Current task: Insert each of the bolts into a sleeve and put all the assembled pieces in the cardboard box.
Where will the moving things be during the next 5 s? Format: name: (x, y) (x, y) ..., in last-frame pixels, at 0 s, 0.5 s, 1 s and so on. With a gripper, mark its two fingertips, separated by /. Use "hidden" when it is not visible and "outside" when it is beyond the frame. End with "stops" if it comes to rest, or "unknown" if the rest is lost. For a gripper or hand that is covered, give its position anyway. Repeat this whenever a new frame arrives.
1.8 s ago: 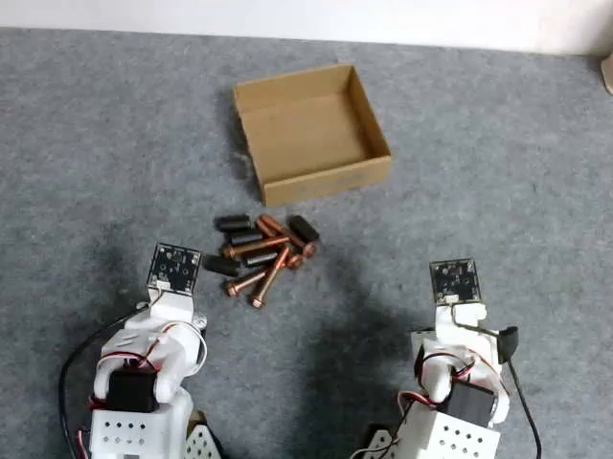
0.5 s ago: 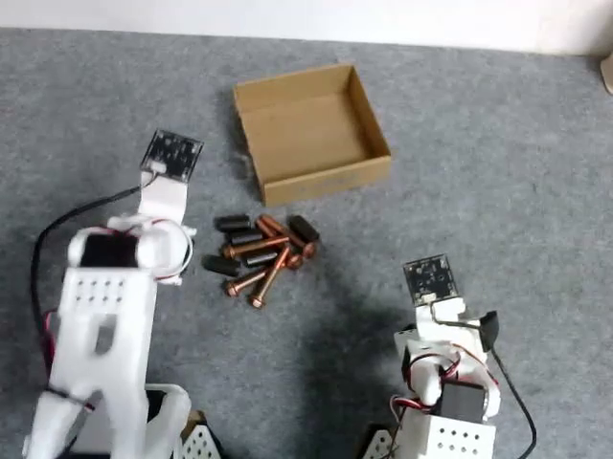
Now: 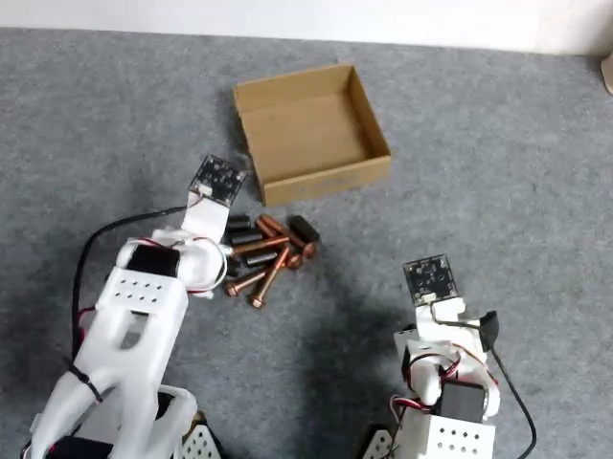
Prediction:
copper bolt: (288, 235) (288, 235) (288, 235) (288, 235) (288, 235) (288, 235) (288, 235) (286, 236) (284, 238) (290, 237) (302, 234)
copper bolt: (279, 244) (279, 244) (279, 244) (279, 244) (279, 244) (279, 244) (279, 244) (279, 244) (278, 245) (284, 242) (292, 235)
left gripper: (205, 264)/(214, 267) (197, 267)/(206, 269) (174, 265)/(183, 266) (151, 264)/(160, 264) (137, 262)/(145, 261) stops
right gripper: (421, 330)/(414, 332) (421, 330)/(414, 332) (410, 302)/(403, 305) (399, 275)/(392, 278) (377, 255)/(369, 260) (339, 248)/(329, 254) (301, 240)/(289, 249) (299, 246)/(286, 255) (290, 251)/(279, 260) (298, 240)/(287, 247) (314, 234)/(303, 238)

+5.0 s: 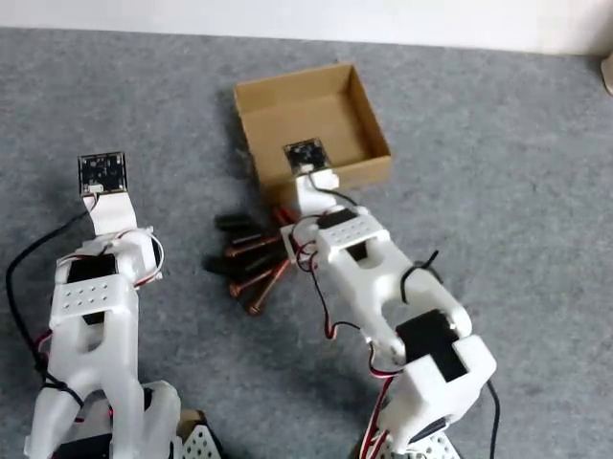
copper bolt: (302, 234) (302, 236) (303, 237) (304, 238) (312, 232) (320, 226) stops
copper bolt: (292, 235) (292, 236) (293, 237) (293, 238) (298, 232) (303, 226) stops
right gripper: (314, 234)/(303, 238) (316, 240)/(305, 244) (319, 245)/(307, 250) (321, 251)/(309, 255) (330, 242)/(318, 246) (338, 233)/(326, 237) (361, 225)/(346, 228) (356, 212)/(334, 215) (351, 212)/(324, 208) (348, 215)/(321, 206) (347, 215)/(319, 205)

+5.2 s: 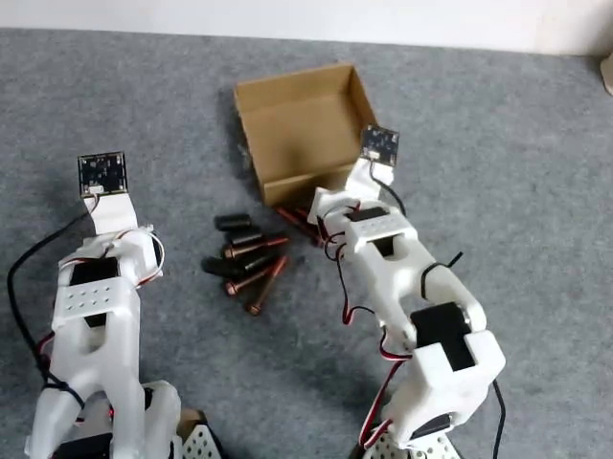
black sleeve: hidden hidden hidden (362, 209) (372, 234) (377, 244) (376, 246) (377, 241) stops
copper bolt: (319, 224) (319, 224) (317, 229) (313, 237) stops
left gripper: (136, 260)/(145, 258) (136, 260)/(145, 258) (136, 260)/(145, 258) (161, 256)/(169, 256) (210, 260)/(218, 263) (241, 256)/(250, 257) (269, 260)/(278, 258) (273, 251)/(280, 247) (271, 249)/(284, 239) (267, 259)/(281, 252) (260, 267)/(278, 276)
right gripper: (347, 215)/(319, 205) (350, 215)/(328, 206) (345, 212)/(327, 208) (366, 215)/(347, 215) (381, 239)/(362, 240) (386, 249)/(367, 249) (386, 251)/(367, 251) (386, 245)/(367, 245) stops

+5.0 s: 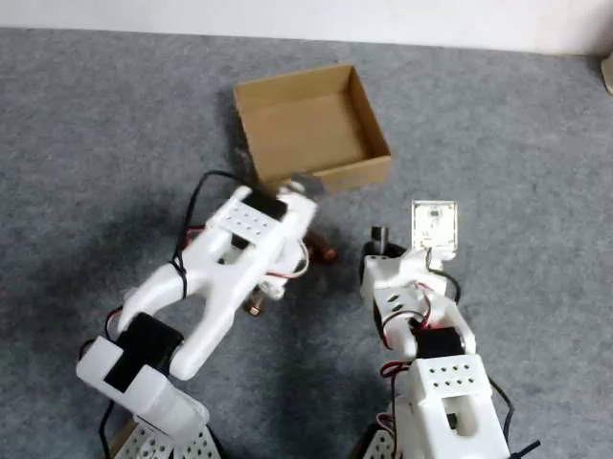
copper bolt: (268, 285) (268, 285) (267, 286) (271, 294) hidden hidden hidden (154, 265) (160, 268) stops
left gripper: (260, 267)/(278, 276) (259, 272)/(281, 286) (259, 278)/(284, 296) (265, 287)/(278, 294) (203, 279)/(215, 283) (178, 272)/(187, 279) (162, 266)/(168, 276) (146, 260)/(148, 273) (140, 240)/(206, 212) (131, 275)/(160, 249) (137, 286)/(162, 257)

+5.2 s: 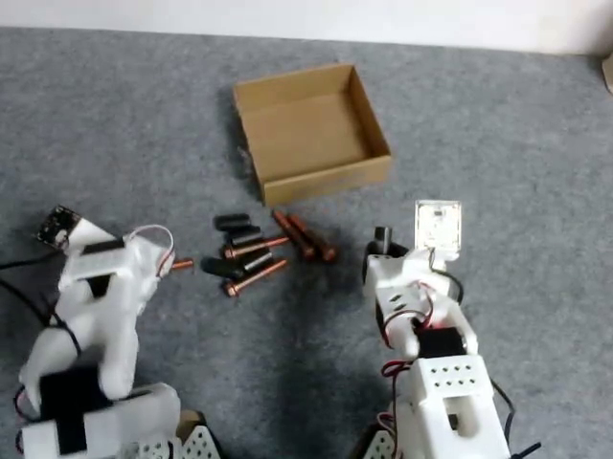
black sleeve: (383, 240) (383, 240) (383, 240) (379, 237) (349, 232) hidden hidden (311, 245) (305, 246) stops
copper bolt: (160, 268) (160, 268) (150, 250) (164, 191) (249, 156) (293, 194) (303, 207) (289, 197) (283, 194) stops
left gripper: (140, 291)/(163, 261) (147, 292)/(163, 257) (145, 253)/(154, 244) (160, 198)/(171, 193) (242, 167)/(258, 167) (286, 201)/(305, 202) (296, 210)/(315, 211) (284, 201)/(301, 198) (279, 200)/(296, 195) stops
right gripper: (392, 244)/(373, 244) (392, 244)/(373, 244) (392, 244)/(373, 244) (388, 241)/(369, 241) (358, 234)/(338, 238) (333, 238)/(314, 248) (322, 244)/(303, 256) (320, 242)/(301, 254) (314, 240)/(296, 253) stops

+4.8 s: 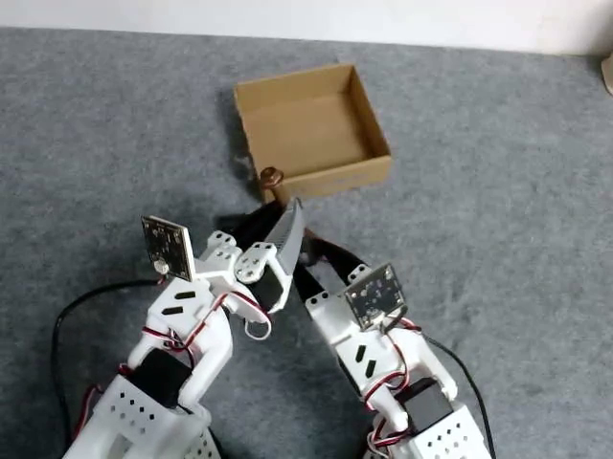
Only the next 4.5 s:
copper bolt: (283, 197) (282, 198) (285, 208) (287, 212) (290, 212) (292, 213) (300, 231) (303, 235) (305, 235) (308, 235)
left gripper: (278, 203)/(296, 198) (277, 204)/(295, 200) (282, 215)/(298, 211) (284, 219)/(301, 216) (287, 219)/(304, 217) (289, 220)/(307, 218) (287, 224)/(337, 231) (279, 222)/(330, 225) (269, 213)/(317, 211) (257, 202)/(306, 196)

